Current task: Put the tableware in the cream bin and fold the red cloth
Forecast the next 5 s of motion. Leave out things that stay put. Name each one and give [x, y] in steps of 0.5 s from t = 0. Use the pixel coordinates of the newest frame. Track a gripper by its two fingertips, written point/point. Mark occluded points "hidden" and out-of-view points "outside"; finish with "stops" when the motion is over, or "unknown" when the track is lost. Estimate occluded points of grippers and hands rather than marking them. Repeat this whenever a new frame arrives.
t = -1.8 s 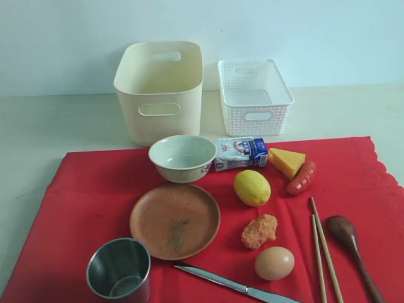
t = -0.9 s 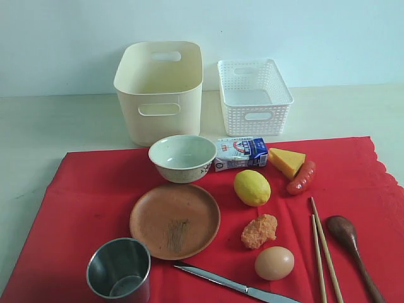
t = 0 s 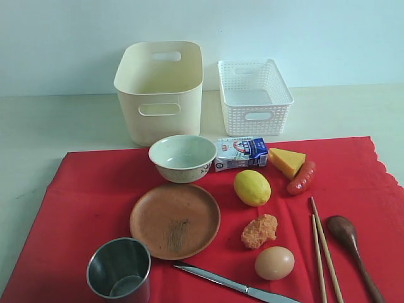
blue and white milk carton: [241, 154] [241, 154] [241, 154] [241, 154] [241, 154] [241, 154] [241, 154] [241, 154] [241, 154] [232, 153] [240, 153]
pale ceramic bowl: [183, 158] [183, 158] [183, 158] [183, 158] [183, 158] [183, 158] [183, 158] [183, 158] [183, 158] [175, 158] [177, 158]
robot's right gripper: outside outside outside [342, 152]/[342, 152] [303, 168]/[310, 168] [260, 164]/[277, 164] [255, 164]/[272, 159] [249, 152]/[274, 135] [242, 157]/[257, 135] [228, 165]/[241, 138] [237, 162]/[248, 140]

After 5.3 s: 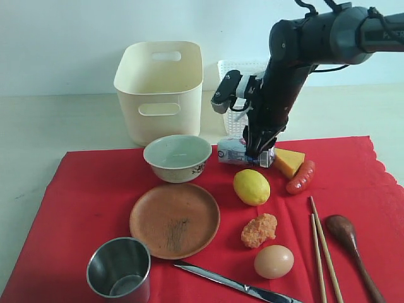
blue and white milk carton: [246, 153] [254, 158] [251, 163] [253, 163] [255, 148] [258, 93] [258, 58] [258, 80] [254, 109] stops
robot's right gripper: [251, 155]/[258, 139] [258, 160]/[266, 145] [243, 164]/[266, 140] [228, 176]/[250, 157] [229, 162]/[246, 148] [225, 81]/[247, 66] [229, 27]/[255, 19] [242, 77]/[266, 72] [241, 90]/[266, 85] [245, 34]/[276, 21] [286, 77]/[320, 61]

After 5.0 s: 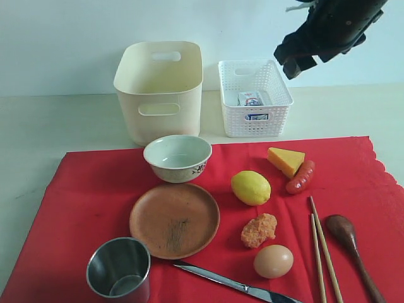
yellow cheese wedge: [287, 162] [287, 162] [287, 162] [287, 162] [287, 162] [288, 160] [288, 158] [282, 136] [268, 88] [254, 74] [244, 96]
robot's right gripper: [286, 77]/[320, 61] [286, 127]/[317, 112] [279, 162]/[306, 147] [272, 159]/[298, 145] [271, 158]/[297, 144] [273, 171]/[299, 157] [275, 173]/[296, 161] [273, 138]/[295, 126] [259, 96]/[283, 87] [245, 76]/[267, 69] [226, 101]/[247, 100]

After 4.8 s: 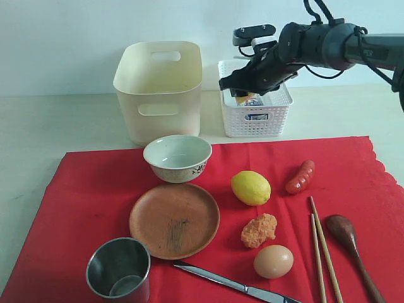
yellow cheese wedge: [245, 92] [242, 102] [239, 112] stops
red sausage: [302, 178] [302, 178] [302, 178] [302, 178] [302, 178] [302, 178] [302, 178] [302, 178] [302, 178] [302, 178] [303, 166]
robot's right gripper: [232, 94]/[253, 90] [224, 101]/[250, 98] [244, 82]/[279, 72] [272, 81]/[309, 71] [329, 78]/[377, 62] [345, 104]/[396, 87] [319, 141]/[362, 124] [301, 180]/[340, 168] [286, 178]/[324, 171] [289, 176]/[326, 173] [296, 182]/[317, 181]

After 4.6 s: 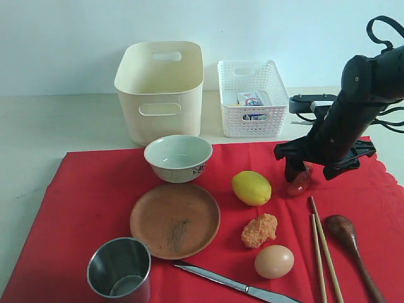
red sausage: [302, 178] [303, 164] [304, 150] [298, 123] [277, 76] [262, 56] [256, 69] [252, 82] [251, 91] [254, 93] [256, 94]
robot's right gripper: [288, 178]/[325, 177] [296, 182]/[317, 182] [297, 177]/[314, 174] [296, 122]/[314, 119] [271, 72]/[288, 72] [257, 63]/[272, 62] [250, 69]/[263, 67] [246, 84]/[260, 81] [246, 57]/[273, 52] [274, 50]/[308, 45] [299, 102]/[336, 96]

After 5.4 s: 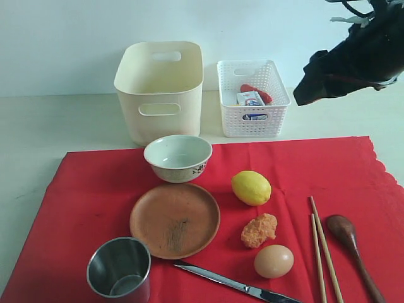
yellow lemon: [251, 188] [251, 188] [251, 188] [251, 188] [253, 188] [255, 182] [253, 151] [249, 111] [270, 69] [247, 80] [244, 95]
robot's right gripper: [295, 99]/[331, 90] [272, 141]/[297, 126] [267, 191]/[289, 168] [248, 188]/[276, 167] [237, 196]/[270, 175] [241, 201]/[265, 186] [238, 175]/[263, 161] [226, 123]/[255, 116] [250, 79]/[280, 74] [232, 90]/[256, 83] [228, 98]/[253, 91]

